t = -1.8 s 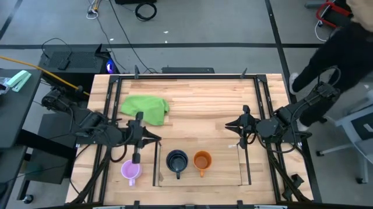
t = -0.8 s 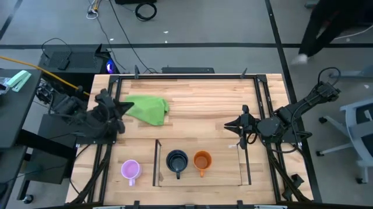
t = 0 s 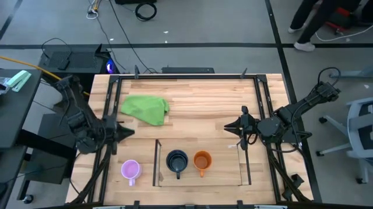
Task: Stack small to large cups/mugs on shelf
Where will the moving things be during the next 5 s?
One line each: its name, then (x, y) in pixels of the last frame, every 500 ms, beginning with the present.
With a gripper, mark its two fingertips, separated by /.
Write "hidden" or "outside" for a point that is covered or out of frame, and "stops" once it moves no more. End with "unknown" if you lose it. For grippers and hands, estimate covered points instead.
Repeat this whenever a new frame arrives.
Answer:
purple mug: (131, 171) (131, 171) (131, 171) (131, 171) (131, 171) (131, 170) (131, 168) (135, 165) (139, 157) (147, 133) (165, 124)
robot's left gripper: (135, 131)/(135, 133) (129, 147)/(129, 148) (124, 159)/(124, 160) (125, 158)/(126, 159) (126, 160)/(127, 162) (126, 160)/(127, 162) (126, 160)/(127, 161) (129, 158)/(129, 158) (134, 150)/(134, 150) (141, 124)/(141, 124) (158, 105)/(158, 105)

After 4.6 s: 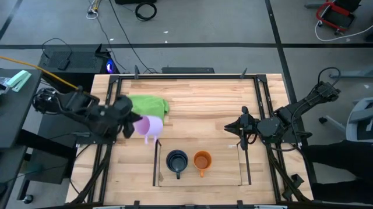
purple mug: (149, 127) (170, 123) (191, 119) (212, 115) (209, 117) (206, 118) stops
robot's left gripper: (142, 118)/(142, 118) (164, 103)/(164, 103) (194, 100)/(194, 100) (207, 105)/(207, 105) (205, 107)/(205, 107) (202, 110)/(202, 110) (202, 110)/(202, 110) (202, 108)/(203, 110) (200, 108)/(201, 111) (187, 102)/(188, 104) (183, 99)/(184, 101)
robot's right gripper: (224, 129)/(225, 127) (224, 129)/(225, 126) (225, 128)/(225, 126) (230, 124)/(231, 123) (233, 123)/(234, 122) (233, 123)/(234, 122) (234, 123)/(234, 121) (234, 123)/(234, 121) (234, 122)/(234, 121) (230, 123)/(230, 122) (229, 124)/(229, 122)

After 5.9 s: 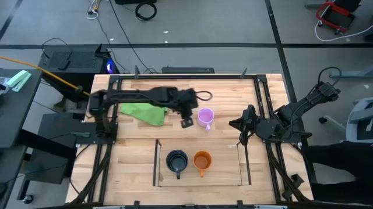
robot's left gripper: (191, 111)/(192, 113) (176, 105)/(176, 107) (163, 105)/(163, 106) (162, 105)/(163, 106) (161, 107)/(161, 108) stops
robot's right gripper: (229, 124)/(230, 123) (229, 122)/(229, 121) (226, 108)/(227, 107) (219, 103)/(220, 101) (213, 107)/(215, 104) (212, 107)/(214, 104) (211, 110)/(213, 107) (209, 113)/(211, 110) stops

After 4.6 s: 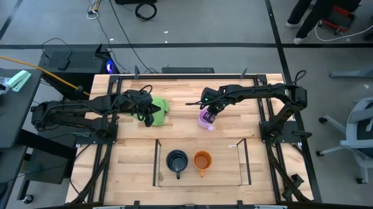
purple mug: (206, 118) (208, 119) (216, 114) (226, 119) (228, 135) (229, 153) (229, 157) (228, 159) stops
robot's left gripper: (161, 108)/(161, 109) (160, 109)/(160, 109) (160, 109)/(160, 110) (160, 109)/(160, 110) (160, 109)/(160, 110) (160, 111)/(160, 111) (160, 111)/(160, 111) (160, 111)/(160, 111) (158, 103)/(158, 103) (155, 96)/(155, 96) (150, 91)/(151, 91)
robot's right gripper: (209, 113)/(210, 112) (210, 112)/(210, 112) (216, 104)/(216, 104) (235, 110)/(235, 110) (234, 126)/(234, 126) (236, 145)/(236, 145) (236, 151)/(236, 151) stops

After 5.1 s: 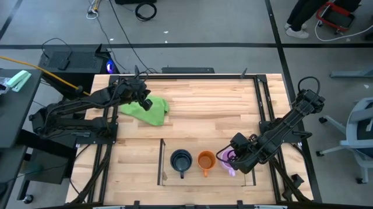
robot's left gripper: (150, 91)/(150, 91) (151, 92)/(151, 93) (151, 92)/(151, 93) (151, 93)/(151, 93) (151, 93)/(151, 94) (153, 97)/(153, 97) (156, 98)/(156, 98) (155, 100)/(156, 101) (160, 112)/(160, 112) (158, 107)/(158, 108) (148, 103)/(147, 104)
robot's right gripper: (236, 154)/(237, 153) (236, 155)/(238, 153) (236, 155)/(238, 153) (237, 154)/(239, 152) (236, 153)/(238, 151) (236, 149)/(237, 147) (233, 152)/(234, 149) (231, 154)/(231, 151) (246, 164)/(245, 160) (257, 168)/(254, 165) (272, 151)/(269, 148)

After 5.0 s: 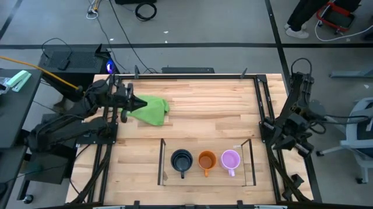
robot's left gripper: (148, 103)/(147, 104) (145, 102)/(145, 103) (143, 95)/(143, 95) (139, 86)/(139, 86) (133, 79)/(133, 80) (125, 81)/(125, 82) (122, 84)/(122, 85) (120, 85)/(121, 86) (125, 87)/(125, 87) (127, 87)/(127, 88) (130, 89)/(130, 89)
robot's right gripper: (272, 151)/(269, 148) (270, 147)/(267, 144) (261, 133)/(259, 130) (252, 116)/(251, 113) (263, 109)/(262, 105) (270, 112)/(269, 108) (272, 115)/(270, 112) (267, 117)/(265, 113) (258, 119)/(256, 116) (251, 122)/(249, 119) (247, 123)/(245, 120)

